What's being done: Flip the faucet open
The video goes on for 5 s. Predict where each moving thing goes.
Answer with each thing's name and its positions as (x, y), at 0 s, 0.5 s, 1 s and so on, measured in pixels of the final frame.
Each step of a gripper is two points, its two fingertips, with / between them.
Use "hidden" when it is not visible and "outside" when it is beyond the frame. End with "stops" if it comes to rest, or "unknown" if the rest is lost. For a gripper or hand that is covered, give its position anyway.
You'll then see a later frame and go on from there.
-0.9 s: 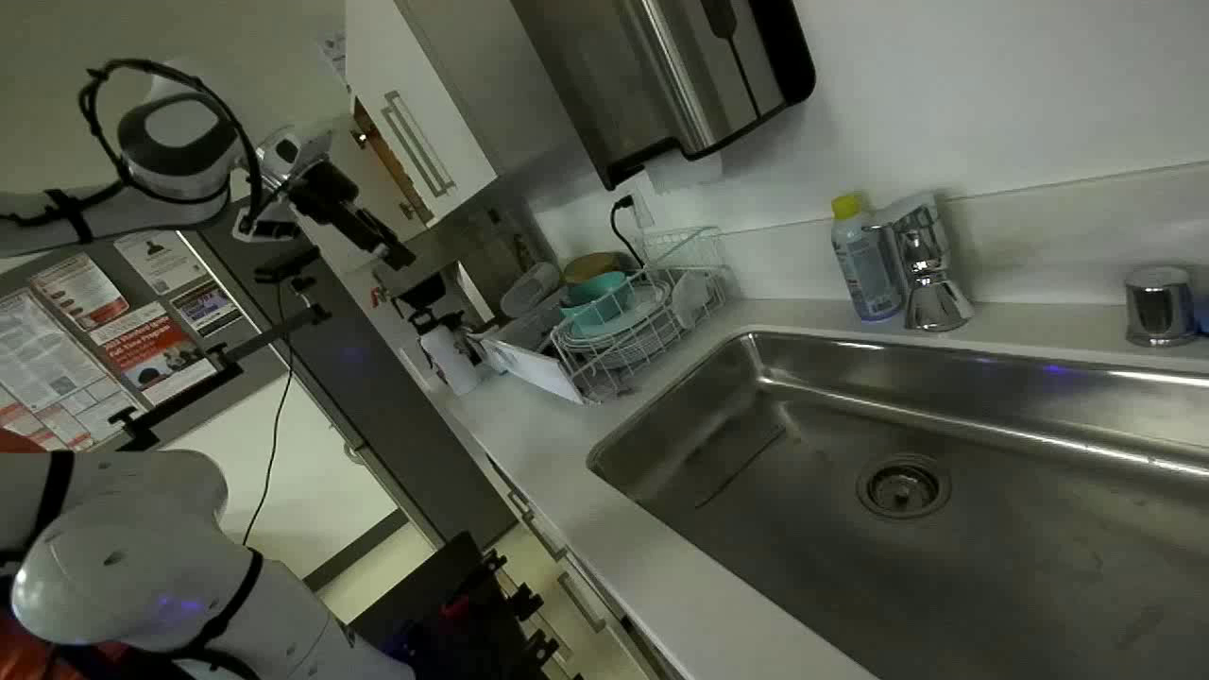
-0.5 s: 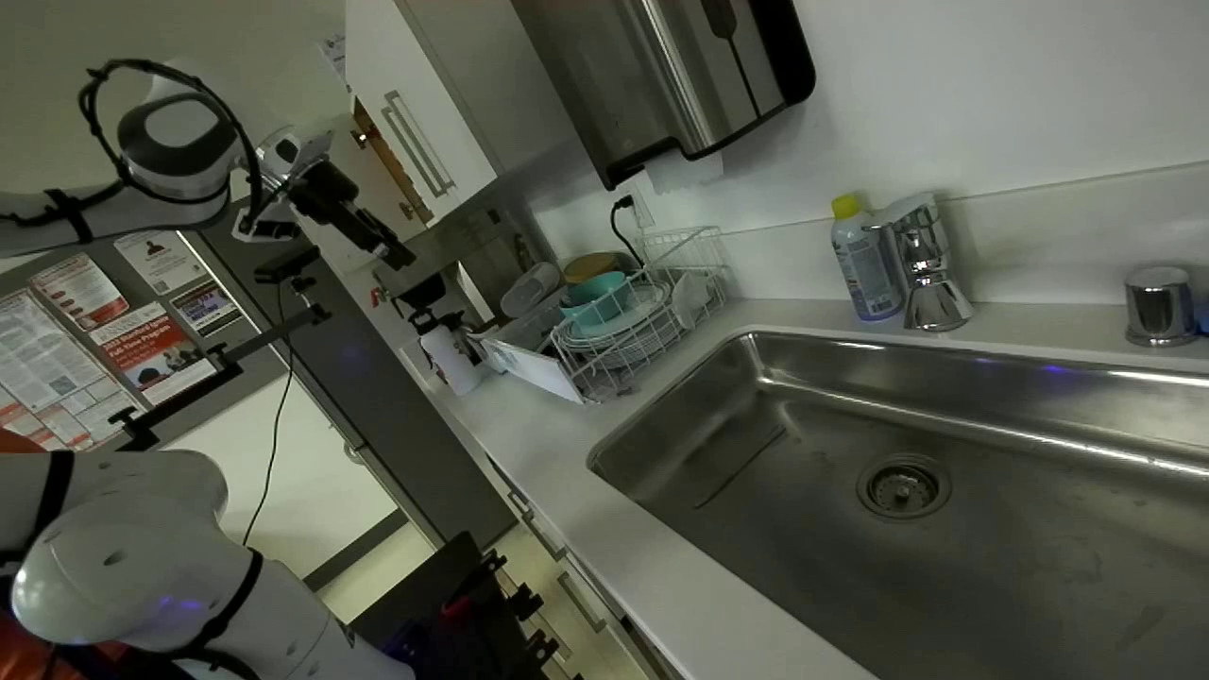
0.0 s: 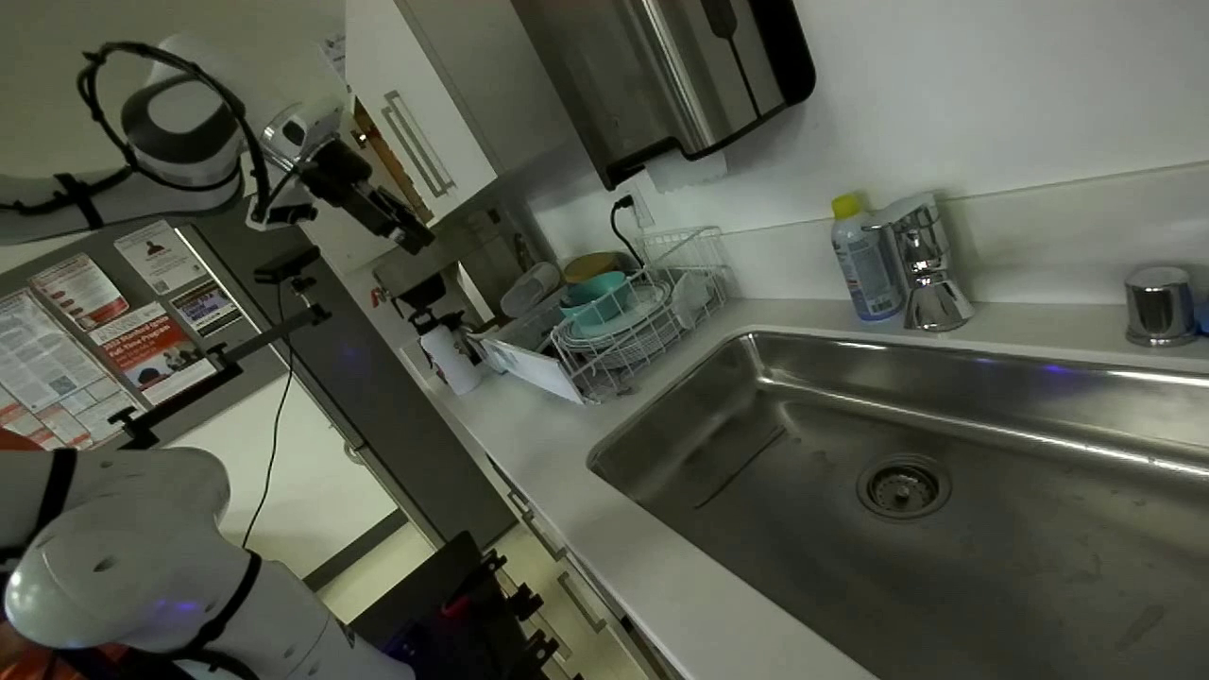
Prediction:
gripper: (422, 248)/(431, 241) (484, 238)/(492, 218) (503, 273)/(514, 245) (550, 299)/(572, 256) (608, 346)/(641, 294) (649, 363)/(690, 313) (656, 366)/(697, 318) (679, 349)/(721, 300) (727, 343)/(762, 286) (777, 320)/(798, 254) (781, 326)/(800, 260)

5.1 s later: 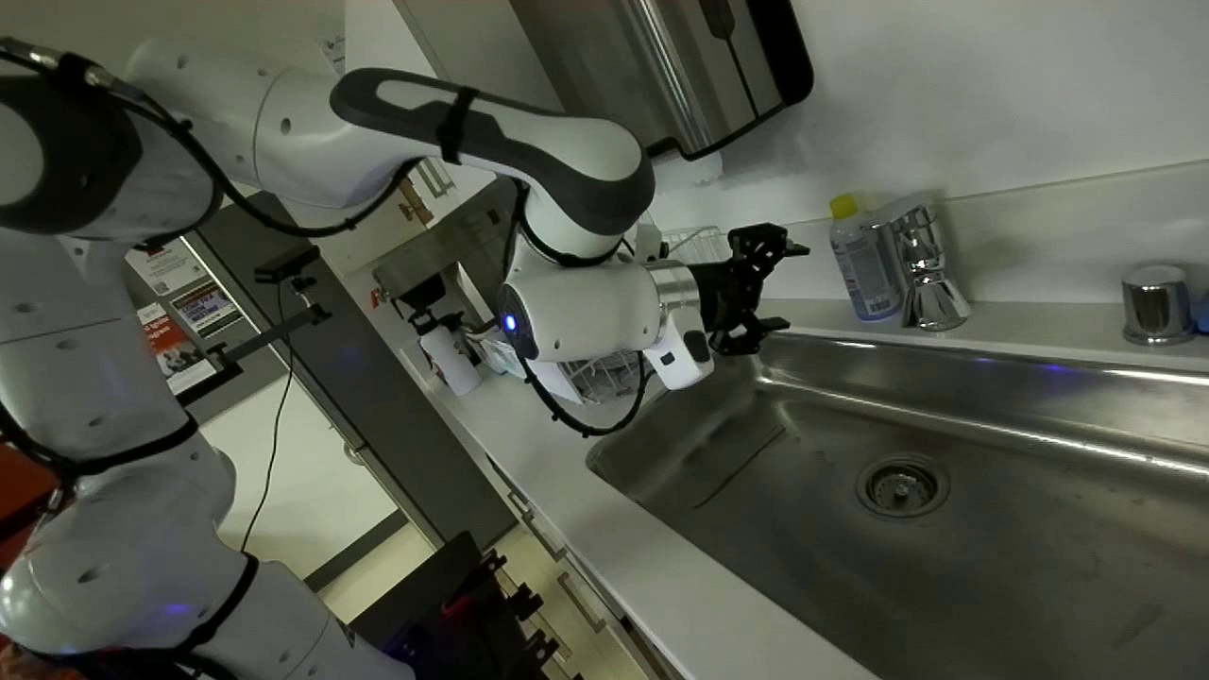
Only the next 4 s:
gripper: (782, 325)/(799, 258) (795, 280)/(797, 209) (815, 262)/(808, 190) (845, 256)/(834, 184) (838, 266)/(827, 199) (846, 258)/(834, 189) (862, 246)/(849, 176) (872, 248)/(858, 179) (883, 229)/(876, 195)

